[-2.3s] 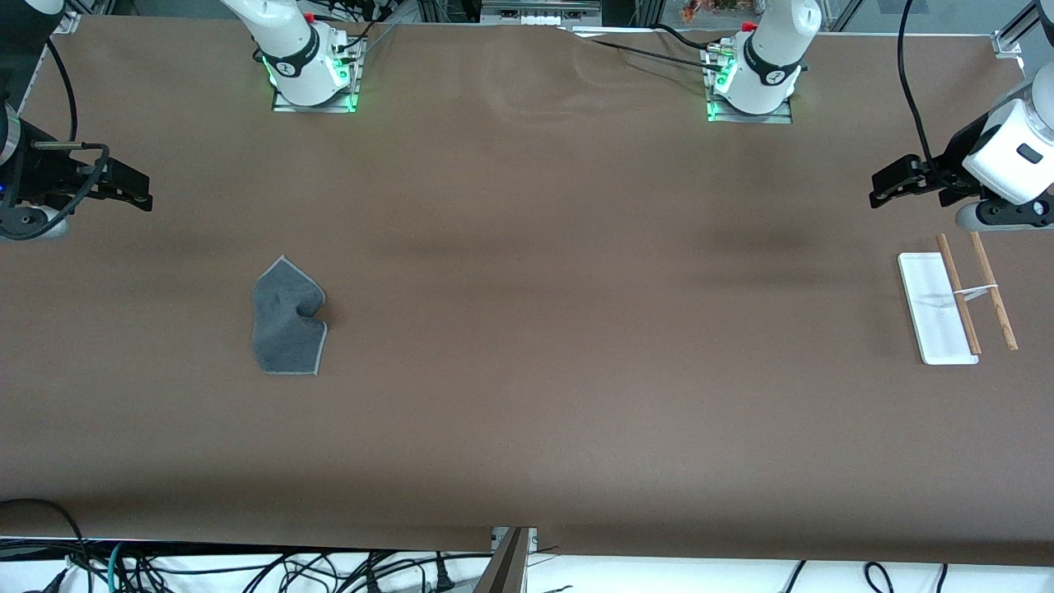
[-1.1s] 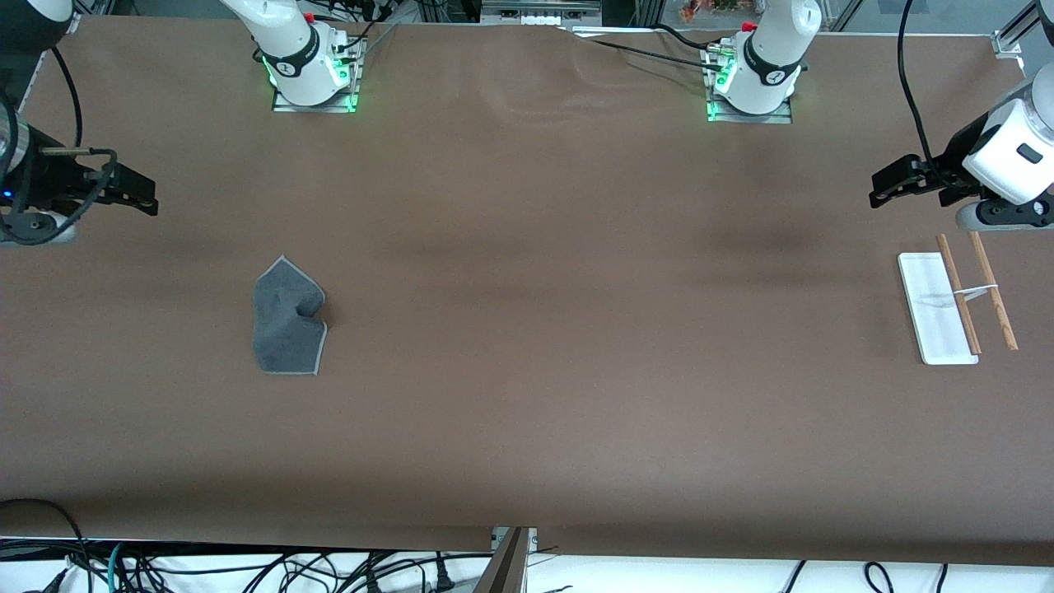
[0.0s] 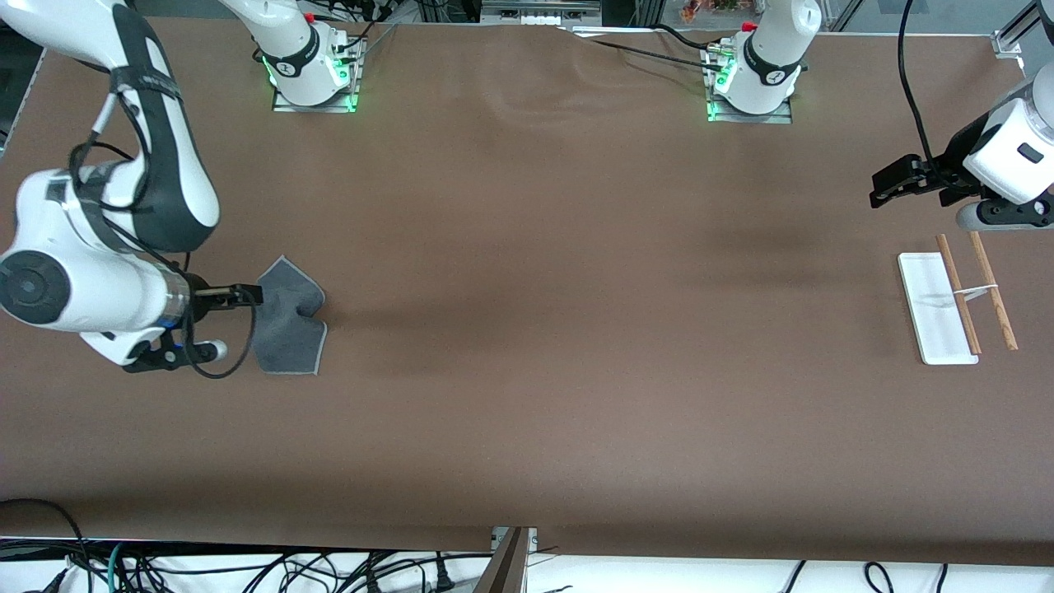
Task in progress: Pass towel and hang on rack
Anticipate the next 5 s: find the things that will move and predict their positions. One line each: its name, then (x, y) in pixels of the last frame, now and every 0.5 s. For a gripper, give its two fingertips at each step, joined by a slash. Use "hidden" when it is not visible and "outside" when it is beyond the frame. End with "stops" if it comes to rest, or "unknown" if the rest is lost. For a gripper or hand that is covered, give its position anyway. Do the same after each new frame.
grey and pink towel: (290, 320) (290, 320) (290, 320) (290, 320) (290, 320) (290, 331) (358, 315) (427, 298) (497, 280) (555, 286) (580, 280)
robot's left gripper: (874, 201)/(938, 200) (874, 201)/(938, 200) (874, 201)/(938, 200) (874, 201)/(938, 200) (874, 201)/(938, 200) (874, 201)/(938, 200) (879, 201)/(942, 198) (842, 180)/(897, 181) (751, 212)/(785, 213) (702, 268)/(722, 258) (652, 301)/(664, 283)
robot's right gripper: (203, 307)/(256, 300) (231, 316)/(281, 309) (265, 317)/(310, 309) (274, 313)/(316, 304) (285, 312)/(299, 309) (284, 320)/(285, 320) (324, 311)/(325, 311) (408, 285)/(409, 284) (501, 260)/(502, 260) (562, 266)/(563, 266) (592, 257)/(593, 257)

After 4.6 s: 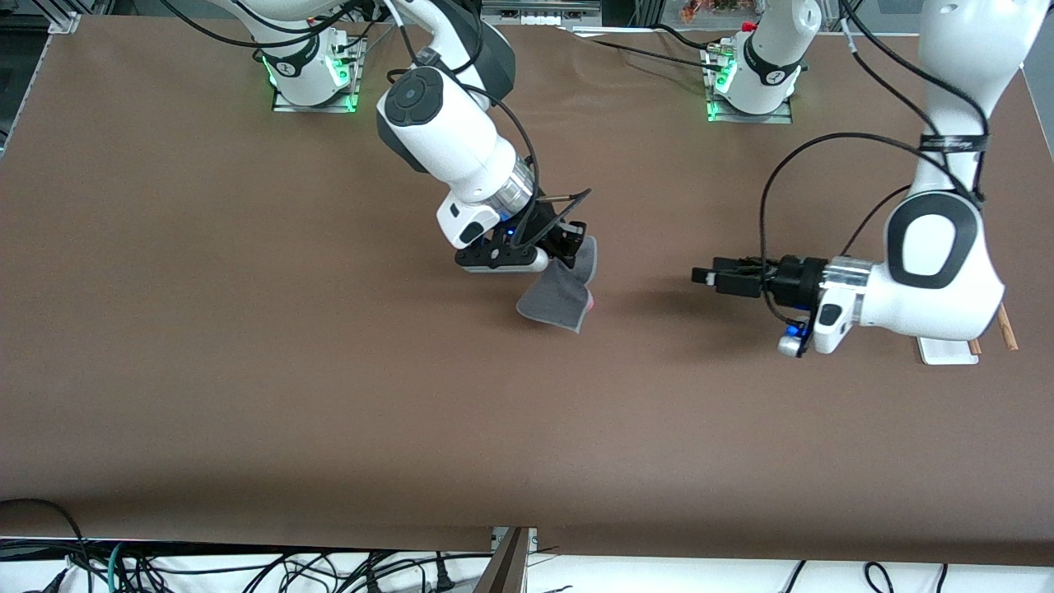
grey and pink towel: (562, 287) (582, 279) (583, 280) (583, 282) (582, 283) (579, 283) (572, 310) (602, 322) (672, 312) (754, 297) (840, 308)
robot's left gripper: (694, 272)/(713, 261) (649, 306)/(660, 288) (620, 344)/(629, 321) (598, 342)/(607, 320) (587, 329)/(595, 313) (573, 309)/(573, 308) (577, 312)/(578, 311) (613, 306)/(613, 305) (700, 287)/(701, 287) (790, 271)/(790, 271) (879, 299)/(880, 299)
robot's right gripper: (568, 266)/(569, 266) (593, 257)/(595, 257) (595, 259)/(596, 259) (594, 259)/(596, 259) (594, 262)/(596, 262) (593, 266)/(594, 266) (579, 272)/(597, 271) (512, 301)/(562, 301) (351, 306)/(406, 297) (171, 275)/(231, 263) (98, 246)/(170, 237)

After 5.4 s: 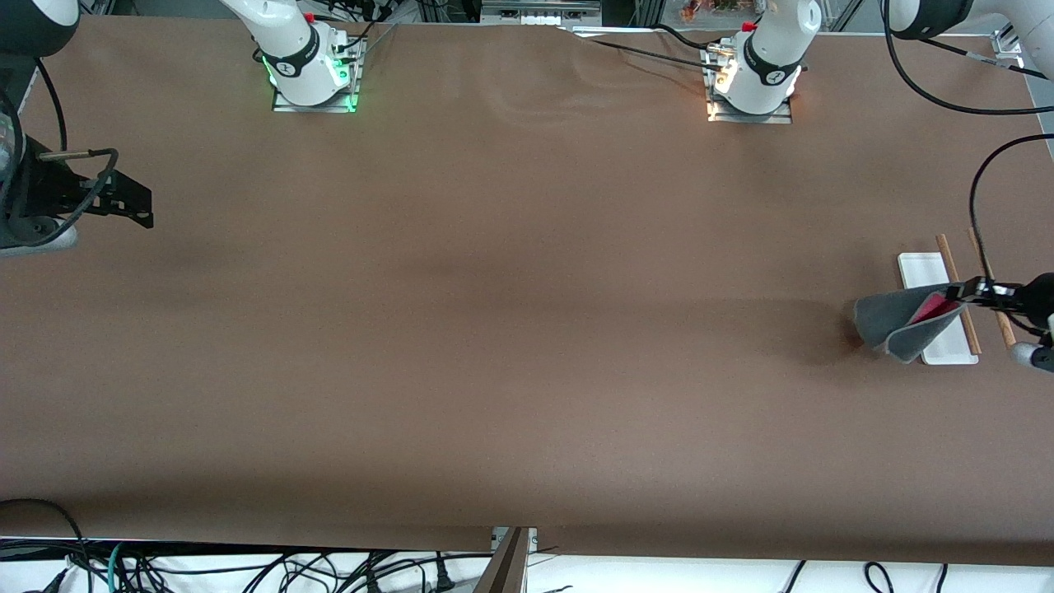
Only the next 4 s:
grey and pink towel: (904, 320) (934, 321) (964, 323) (986, 324) (976, 323) stops
robot's left gripper: (952, 292)/(953, 292) (1032, 286)/(1033, 286) outside outside (1044, 296)/outside outside (1032, 320)/outside (940, 266)/(1003, 270) (872, 217)/(935, 222)

